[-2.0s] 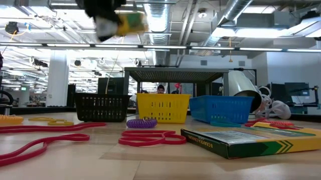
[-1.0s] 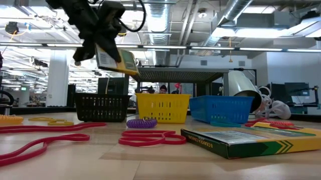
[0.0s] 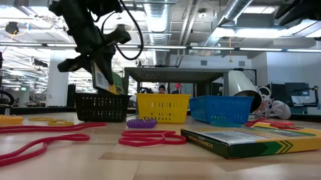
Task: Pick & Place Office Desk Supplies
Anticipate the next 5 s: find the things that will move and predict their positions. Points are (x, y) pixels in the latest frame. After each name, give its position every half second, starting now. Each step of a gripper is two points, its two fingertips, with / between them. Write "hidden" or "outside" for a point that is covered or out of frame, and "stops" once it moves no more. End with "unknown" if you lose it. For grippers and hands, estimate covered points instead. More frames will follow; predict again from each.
yellow and green crayon box: (108, 80) (105, 84) (105, 87) (104, 98) (102, 100) (102, 106) (102, 109) stops
robot's left gripper: (109, 86)/(110, 85) (106, 91)/(108, 91) (105, 93)/(109, 91) (103, 93)/(110, 91) (102, 94)/(113, 90) (103, 95)/(115, 91) (106, 74)/(114, 68) (60, 56)/(49, 42) (55, 92)/(36, 91) (59, 109)/(40, 112) (53, 120)/(34, 123)
robot's right gripper: (276, 19)/(280, 24) (275, 17)/(279, 23) (273, 14)/(277, 20) (272, 11)/(276, 18) (270, 7)/(273, 14) (271, 6)/(273, 14) (270, 5)/(273, 13) (269, 3)/(272, 11) outside/(269, 5) outside/(272, 0) outside

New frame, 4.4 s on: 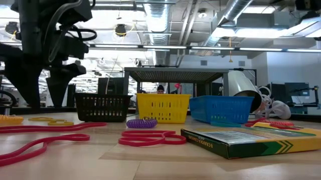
yellow rubber band: (52, 121) (52, 121) (52, 121) (51, 121) (50, 120) (56, 104) (50, 89) (84, 67) (118, 45) (146, 40) (160, 70)
robot's left gripper: (58, 108)/(39, 110) (54, 118)/(34, 121) (56, 122)/(40, 124) (52, 122)/(49, 123) (46, 114)/(46, 114) (59, 92)/(59, 92) (55, 71)/(55, 71) (67, 43)/(67, 43) (114, 23)/(114, 23) (152, 32)/(152, 32) (161, 62)/(161, 62)
robot's right gripper: outside/(271, 2) outside outside outside outside outside outside outside outside outside outside

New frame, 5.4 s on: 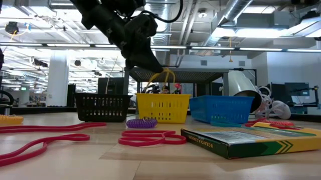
robot's left gripper: (161, 72)/(161, 72) (160, 73)/(160, 73) (162, 71)/(163, 70) (161, 73)/(164, 67) (162, 59)/(166, 50) outside (126, 8)/outside outside outside outside outside
robot's right gripper: outside outside outside outside outside/(272, 3) (273, 24)/(271, 30) (277, 75)/(269, 76) (283, 106)/(280, 106) (279, 107)/(284, 111) (277, 120)/(283, 122) (281, 128)/(283, 127)

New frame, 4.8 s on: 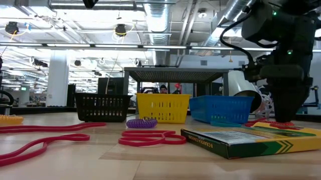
red spiral coil keychain: (277, 123) (288, 118) (300, 112) (296, 101) (271, 84) (246, 67) (226, 76) (219, 88) (219, 95) hidden hidden
robot's right gripper: (279, 128)/(283, 128) (279, 123)/(279, 124) (294, 112)/(294, 112) (313, 103)/(313, 103) (282, 80)/(282, 80) (249, 57)/(249, 57) (229, 75)/(229, 75) (222, 91)/(222, 91) (220, 90)/(221, 91) (216, 86)/(225, 95) (236, 62)/(240, 71)

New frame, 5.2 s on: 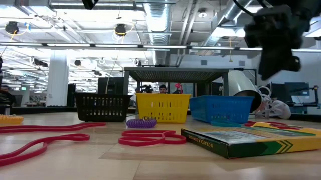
red rubber band: (266, 124) (266, 124) (266, 124) (266, 124) (266, 124) (267, 119) (273, 92) (279, 64) (230, 51) (177, 48) (166, 73)
robot's left gripper: outside outside outside outside outside outside outside outside (134, 4)/outside outside outside
robot's right gripper: (259, 76)/(262, 81) (275, 106)/(281, 110) (268, 114)/(272, 114) (261, 118)/(266, 117) (264, 127)/(267, 124) (265, 127)/(265, 127) (272, 117)/(272, 117) (278, 60)/(278, 60) (217, 6)/(217, 6) (174, 27)/(174, 27) (165, 69)/(165, 69)

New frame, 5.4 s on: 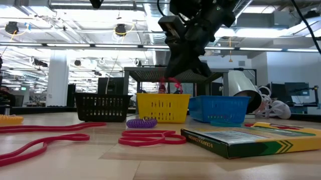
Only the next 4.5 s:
red rubber band: (170, 90) (171, 92) (171, 91) (169, 87) (167, 83) (166, 81) hidden hidden hidden hidden
robot's right gripper: (166, 78)/(166, 78) (165, 78)/(168, 80) (160, 70)/(169, 81) (174, 85)/(179, 88) (164, 65)/(165, 66) (165, 63)/(162, 58) (160, 58)/(162, 54) (214, 21)/(219, 28) outside outside

